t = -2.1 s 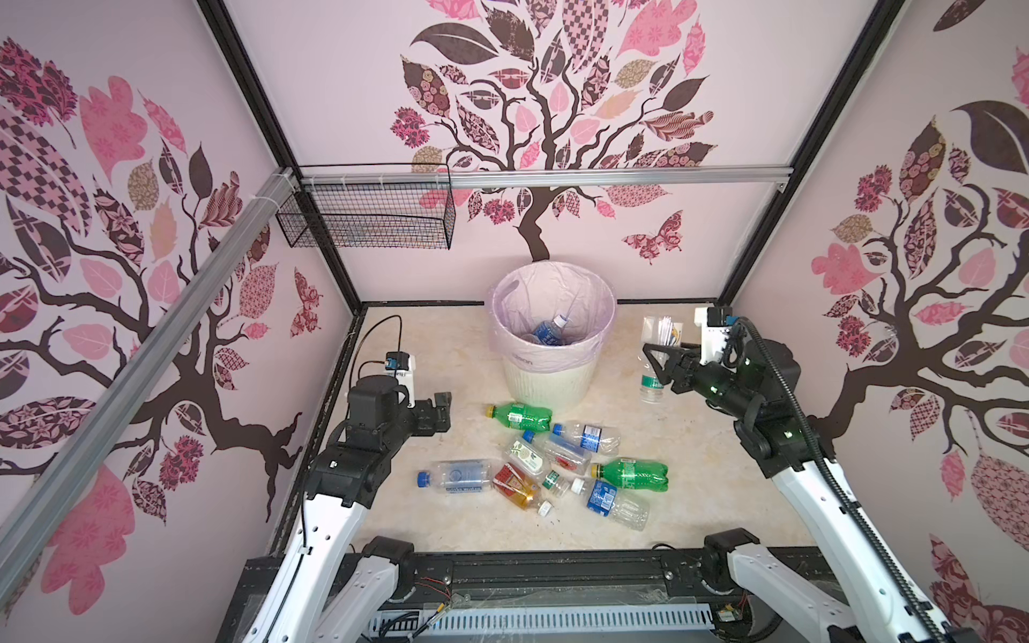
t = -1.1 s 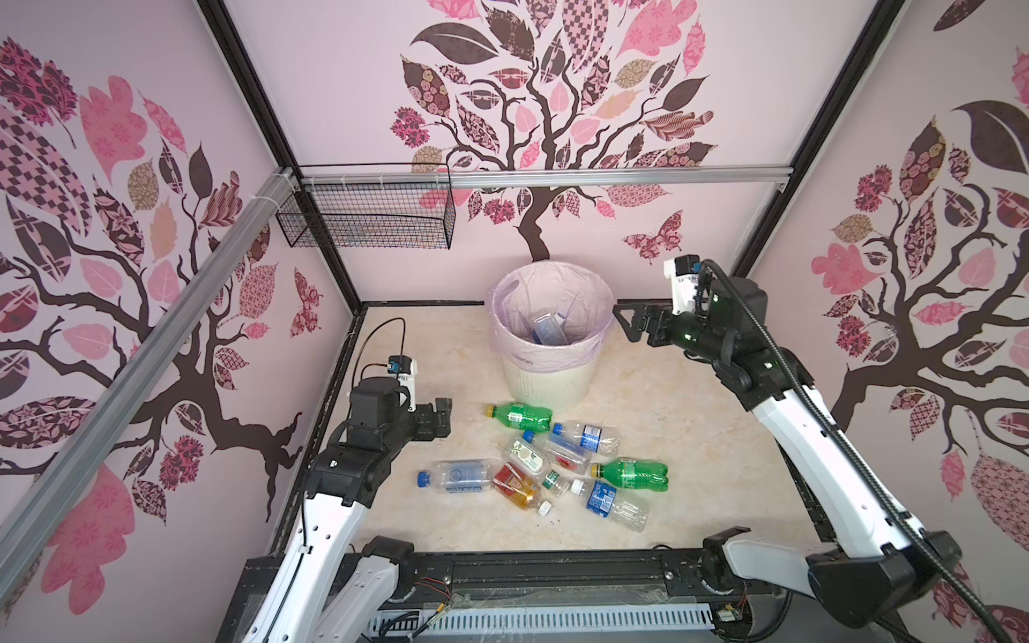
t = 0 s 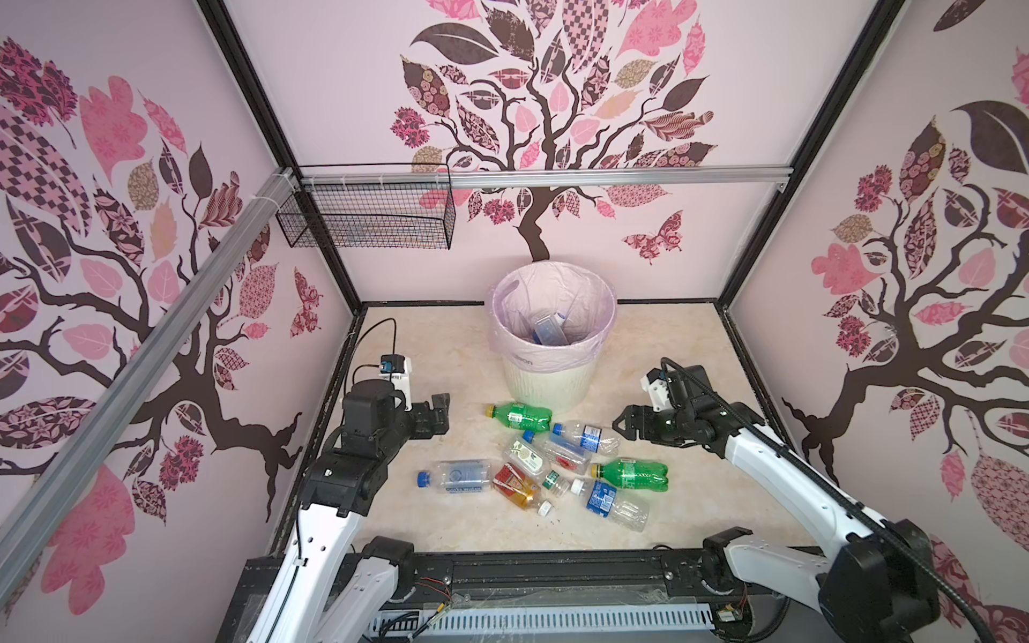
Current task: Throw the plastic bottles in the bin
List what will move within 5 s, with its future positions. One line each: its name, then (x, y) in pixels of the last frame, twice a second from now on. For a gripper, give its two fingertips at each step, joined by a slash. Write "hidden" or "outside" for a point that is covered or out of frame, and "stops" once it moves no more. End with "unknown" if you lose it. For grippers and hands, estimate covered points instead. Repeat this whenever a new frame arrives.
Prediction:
blue-label bottle with blue cap: (588, 437) (588, 437) (587, 437) (591, 434) (607, 419) (631, 396) (654, 372) (668, 355) (635, 334) (566, 301) (549, 329)
right gripper: (613, 424)/(629, 408) (601, 421)/(617, 407) (588, 442)/(597, 423) (585, 442)/(598, 424) (597, 428)/(614, 413) (618, 404)/(640, 395) (639, 379)/(666, 376) (650, 363)/(680, 363) (621, 339)/(649, 338) (577, 298)/(602, 293) (596, 356)/(620, 349)

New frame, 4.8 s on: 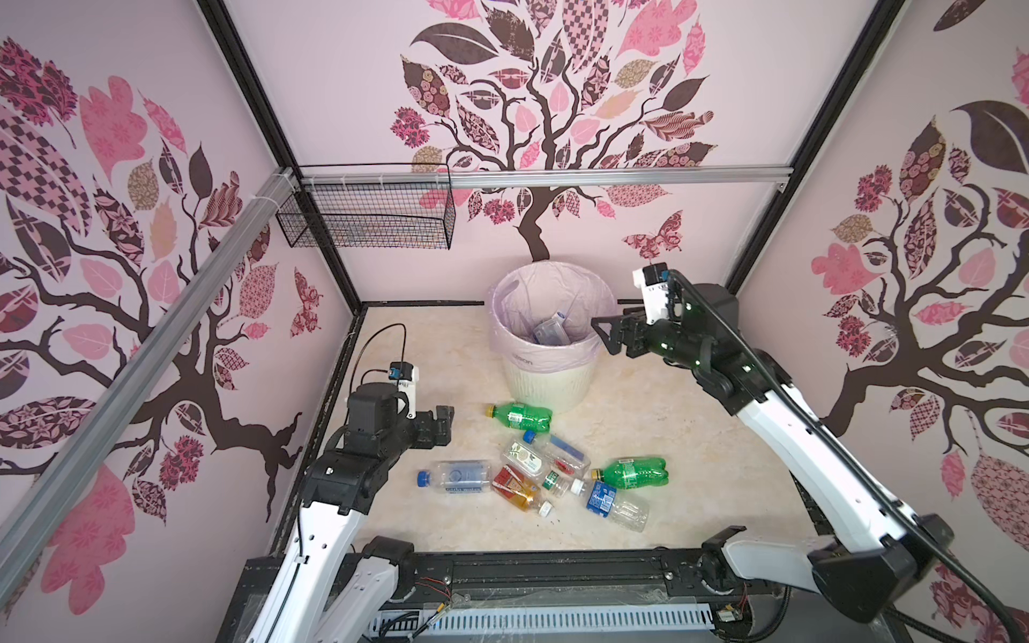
blue-label bottle with white cap: (613, 503) (613, 503) (613, 503) (611, 507) (604, 508) (598, 510) (599, 507) (607, 470) (622, 430) (621, 380) (546, 332)
right gripper: (592, 323)/(617, 318) (603, 407)/(624, 395) (585, 469)/(601, 450) (590, 497)/(606, 478) (590, 506)/(606, 490) (584, 506)/(602, 492) (581, 505)/(602, 493) (589, 467)/(614, 459) (603, 427)/(633, 424) (600, 376)/(633, 375) (549, 302)/(575, 299)

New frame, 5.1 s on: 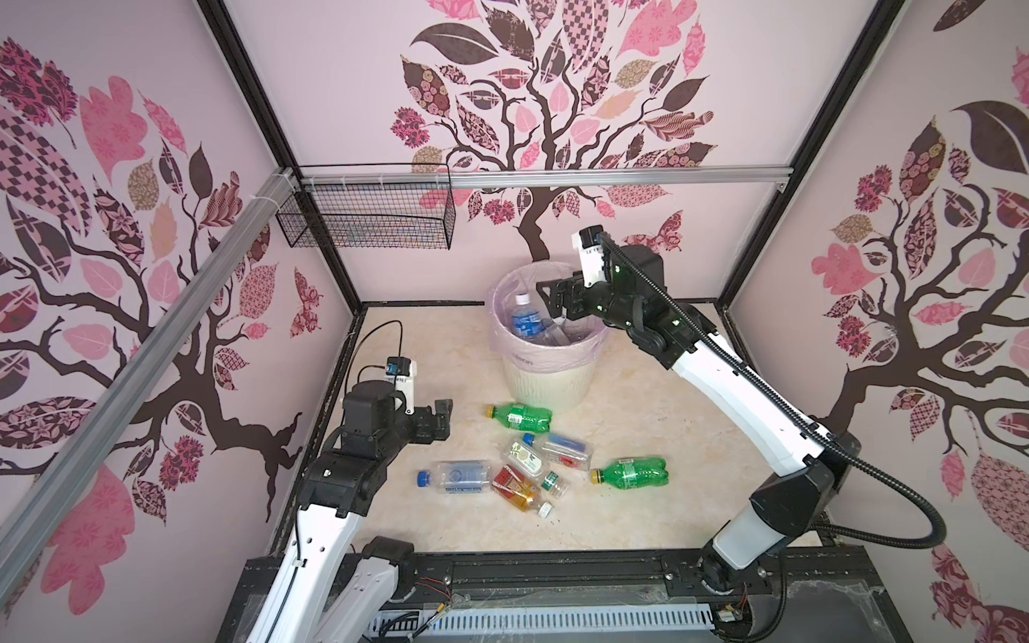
green bottle with yellow cap: (632, 473) (632, 473) (632, 473) (632, 473) (632, 471) (633, 471) (631, 471) (632, 465) (633, 429) (637, 391) (626, 361)
right gripper: (537, 286)/(561, 283) (598, 344)/(622, 341) (616, 433)/(632, 417) (613, 484)/(625, 460) (613, 478)/(621, 454) (613, 457)/(625, 438) (613, 460)/(630, 441) (615, 454)/(634, 439) (616, 416)/(640, 411) (618, 379)/(645, 377) (608, 347)/(636, 345)

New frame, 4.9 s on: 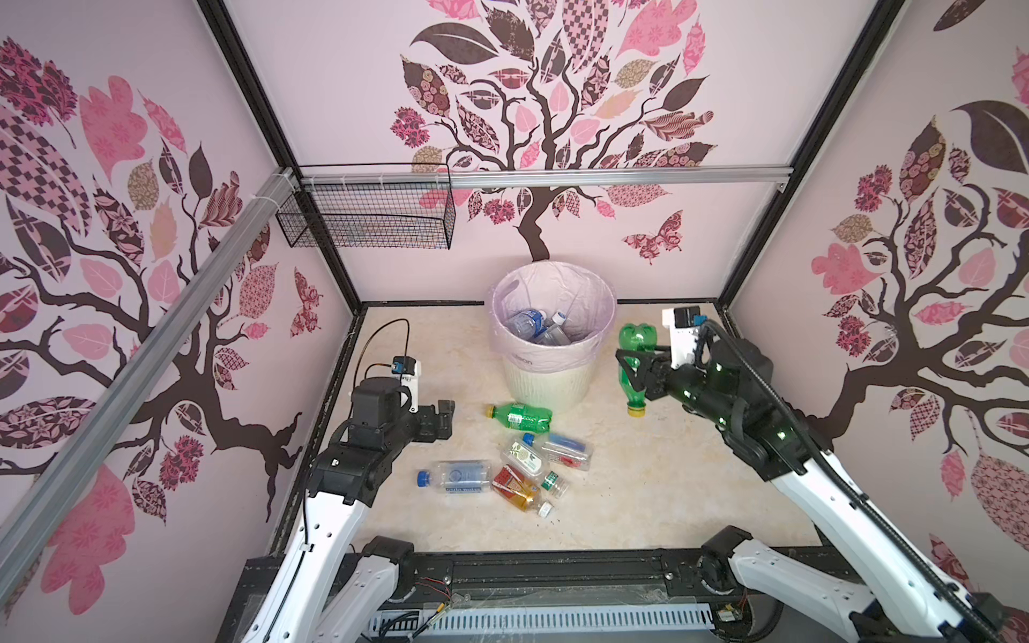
green bottle with yellow cap: (637, 367) (585, 339) (566, 334) stops
clear bottle with pale blue label: (458, 476) (458, 476) (458, 476) (458, 476) (458, 476) (458, 477) (455, 483) (459, 448) (446, 416) (465, 364) (537, 333)
left gripper: (452, 402)/(441, 402) (455, 401)/(442, 400) (463, 411)/(450, 407) (466, 458)/(456, 446) (465, 506)/(460, 485) (473, 500)/(466, 476) (474, 493)/(466, 471) (478, 452)/(461, 435) (464, 409)/(438, 400) (480, 354)/(451, 350) (533, 304)/(511, 302)
right gripper: (617, 355)/(646, 354) (571, 316)/(596, 312) (587, 335)/(619, 326) (615, 366)/(648, 361) (622, 379)/(647, 382) (623, 389)/(645, 391) (625, 390)/(648, 392) (619, 398)/(642, 397) (608, 407)/(630, 403) (605, 417)/(624, 409) (605, 430)/(625, 419)

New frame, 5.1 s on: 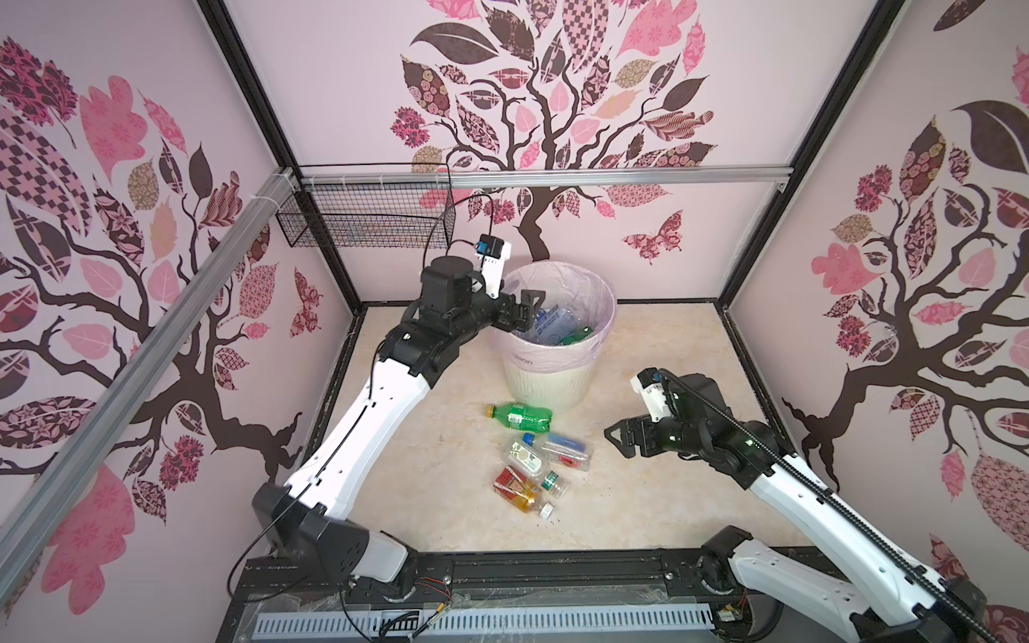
square bottle with red and blue label: (559, 450) (559, 450) (559, 450) (558, 450) (568, 452) (580, 448) (595, 432) (612, 413) (596, 357) (540, 317) (536, 314)
left gripper: (543, 294)/(523, 293) (469, 373)/(452, 381) (453, 405)/(437, 415) (452, 405)/(436, 415) (455, 408)/(440, 416) (458, 407)/(445, 414) (462, 405)/(449, 412) (464, 403)/(452, 410) (471, 406)/(457, 411) (482, 412)/(466, 415) (498, 441)/(480, 437)
right gripper: (605, 432)/(625, 421) (572, 453)/(585, 436) (563, 453)/(576, 436) (555, 461)/(571, 444) (567, 461)/(582, 444) (585, 461)/(599, 444) (601, 452)/(617, 435) (614, 433)/(639, 422) (596, 376)/(625, 368) (542, 320)/(566, 312) (605, 348)/(634, 348)

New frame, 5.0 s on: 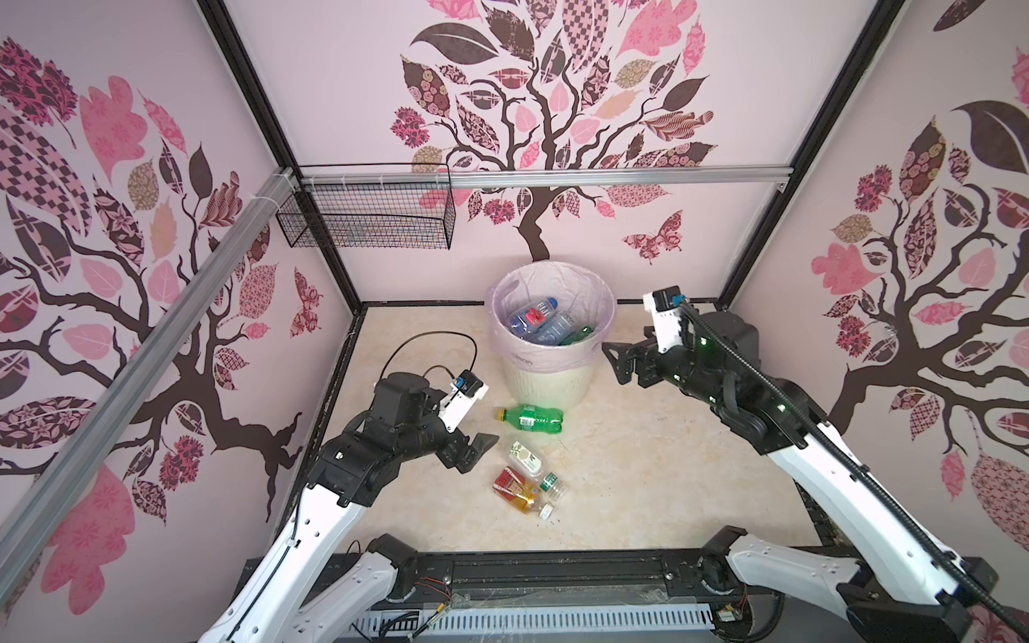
square bottle with red and blue label: (535, 315) (542, 305) (556, 304) stops
amber bottle with red label: (519, 490) (519, 490) (519, 490) (519, 491) (519, 494) (520, 492) (497, 451) (475, 385) (502, 310) (530, 311) (529, 310)
left gripper: (497, 437)/(479, 434) (514, 483)/(497, 472) (514, 504)/(503, 481) (514, 519)/(511, 490) (514, 514)/(512, 487) (514, 507)/(513, 482) (499, 460)/(487, 444) (490, 385)/(463, 383) (519, 312)/(487, 312) (516, 309)/(499, 315) (467, 376)/(452, 386)
right gripper: (603, 346)/(633, 346) (627, 382)/(644, 377) (619, 399)/(637, 393) (619, 403)/(637, 397) (622, 403)/(640, 398) (624, 403)/(641, 399) (621, 403)/(639, 398) (616, 404)/(634, 397) (613, 405)/(632, 399) (608, 413)/(627, 403) (569, 443)/(588, 429)

